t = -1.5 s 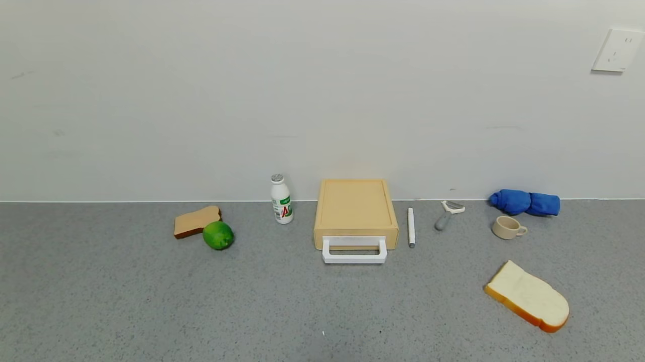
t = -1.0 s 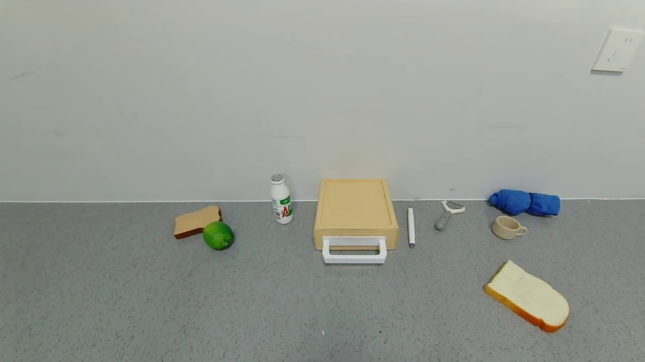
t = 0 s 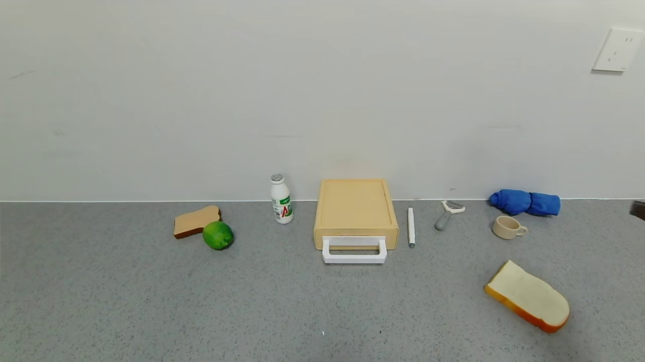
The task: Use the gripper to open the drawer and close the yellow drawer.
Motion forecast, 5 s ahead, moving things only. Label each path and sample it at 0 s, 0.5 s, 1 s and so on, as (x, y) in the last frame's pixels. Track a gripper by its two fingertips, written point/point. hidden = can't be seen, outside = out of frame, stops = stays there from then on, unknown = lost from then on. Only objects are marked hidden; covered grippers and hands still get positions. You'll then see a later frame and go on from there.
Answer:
yellow drawer with white handle: (356, 222) (356, 222) (356, 222) (356, 222) (356, 222) (356, 222) (356, 222) (356, 223) (356, 225) (356, 230) (356, 239)
robot's right gripper: (630, 211)/outside (479, 207)/(530, 199) (398, 226)/(444, 220) (362, 246)/(405, 242) (351, 251)/(392, 249) (352, 246)/(393, 245) (353, 247)/(393, 247) (354, 250)/(394, 250) (354, 255)/(395, 257) (354, 264)/(396, 264) (353, 279)/(397, 279)

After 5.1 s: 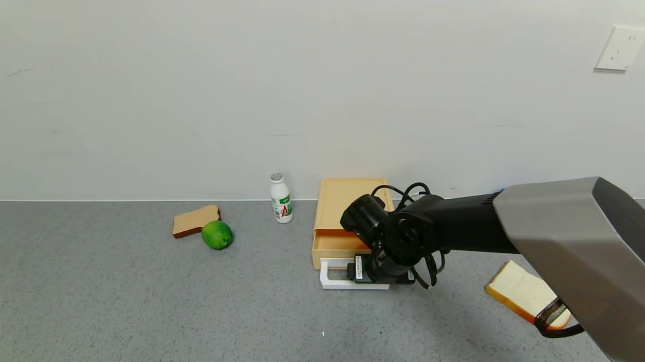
yellow drawer with white handle: (356, 241) (356, 251) (356, 261) (356, 272) (356, 279) stops
robot's right gripper: (353, 282)/(397, 281) (351, 294)/(397, 293) (350, 308)/(398, 305) (347, 321)/(397, 318) (349, 326)/(401, 321) (357, 292)/(411, 288) (408, 231)/(461, 235) (444, 218)/(488, 223) (449, 228)/(492, 232) (448, 230)/(492, 234) (428, 237)/(476, 241)

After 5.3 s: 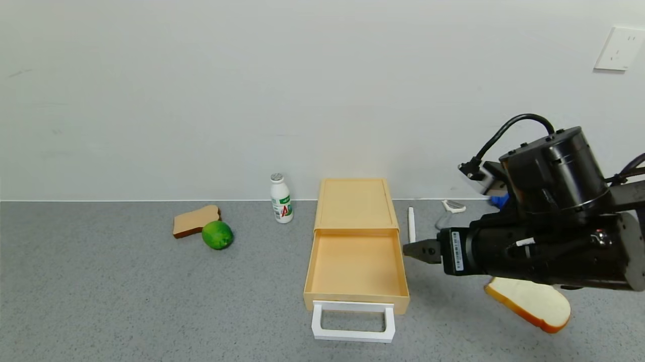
yellow drawer with white handle: (356, 279) (356, 279) (356, 279) (356, 279) (356, 279) (356, 279) (356, 279) (356, 274) (356, 267) (356, 255) (356, 247)
robot's right gripper: (407, 251)/(458, 250) (374, 275)/(428, 268) (344, 304)/(398, 290) (327, 306)/(381, 296) (322, 317)/(375, 310) (322, 317)/(375, 314) (325, 312)/(377, 311) (328, 304)/(378, 304) (333, 293)/(382, 294) (331, 283)/(378, 286) (331, 271)/(377, 273)

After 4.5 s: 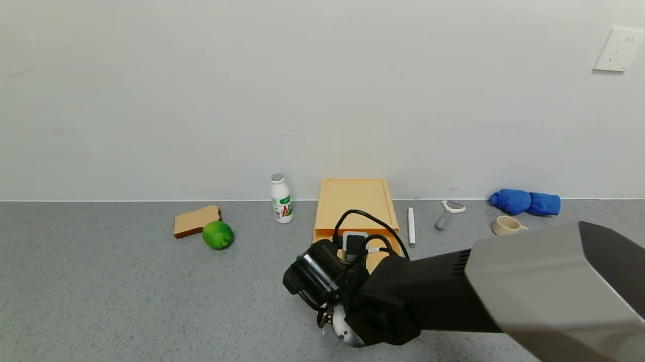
yellow drawer with white handle: (356, 254) (356, 246) (356, 238) (356, 231) (356, 228) (356, 224) stops
robot's right gripper: (331, 282)/(378, 285) (331, 270)/(377, 272) (332, 256)/(375, 258) (333, 247)/(374, 248) (333, 242)/(373, 244) (334, 241)/(374, 243) (337, 240)/(377, 242) (335, 237)/(378, 237) (348, 206)/(398, 206) (400, 219)/(457, 217) (511, 220)/(578, 219)

